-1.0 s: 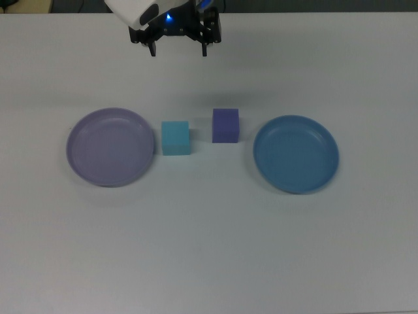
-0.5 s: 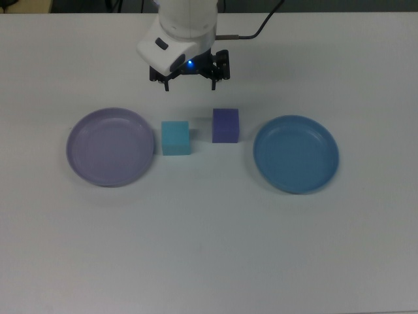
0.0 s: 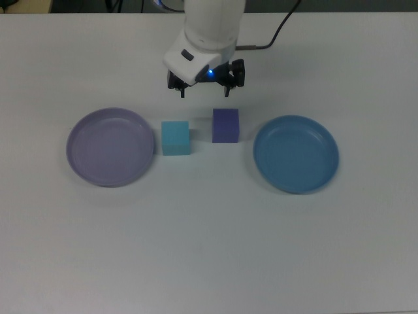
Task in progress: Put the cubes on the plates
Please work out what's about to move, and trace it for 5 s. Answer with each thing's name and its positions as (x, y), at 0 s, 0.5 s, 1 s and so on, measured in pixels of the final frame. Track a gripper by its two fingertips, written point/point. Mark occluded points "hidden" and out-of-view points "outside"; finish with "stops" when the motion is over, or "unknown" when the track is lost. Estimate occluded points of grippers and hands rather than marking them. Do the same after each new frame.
purple cube: (225, 126) (225, 126) (225, 127) (223, 129) (160, 128) (93, 132) (99, 141) (101, 144) stops
gripper: (182, 94)/(222, 93) (201, 109)/(238, 112) (209, 117)/(244, 122) (214, 122)/(238, 125) (154, 117)/(180, 126) (76, 114)/(98, 126) (84, 123)/(109, 135) (89, 117)/(124, 133) (137, 103)/(177, 111) (163, 112)/(201, 116) (162, 122)/(199, 126)

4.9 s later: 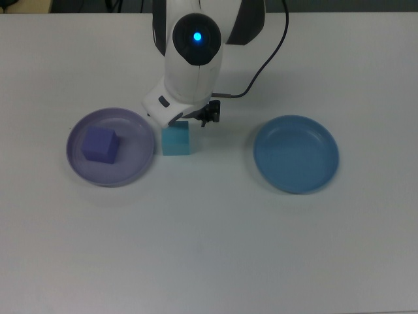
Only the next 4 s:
teal cube: (176, 138) (176, 138) (176, 139) (207, 138) (267, 130) (285, 140) stops
gripper: (162, 119)/(199, 123) (158, 127)/(194, 131) (162, 134)/(187, 137) (190, 131)/(216, 135) (249, 125)/(275, 128) (268, 126)/(302, 130) (264, 114)/(303, 119) (176, 70)/(221, 76) (120, 58)/(165, 68)

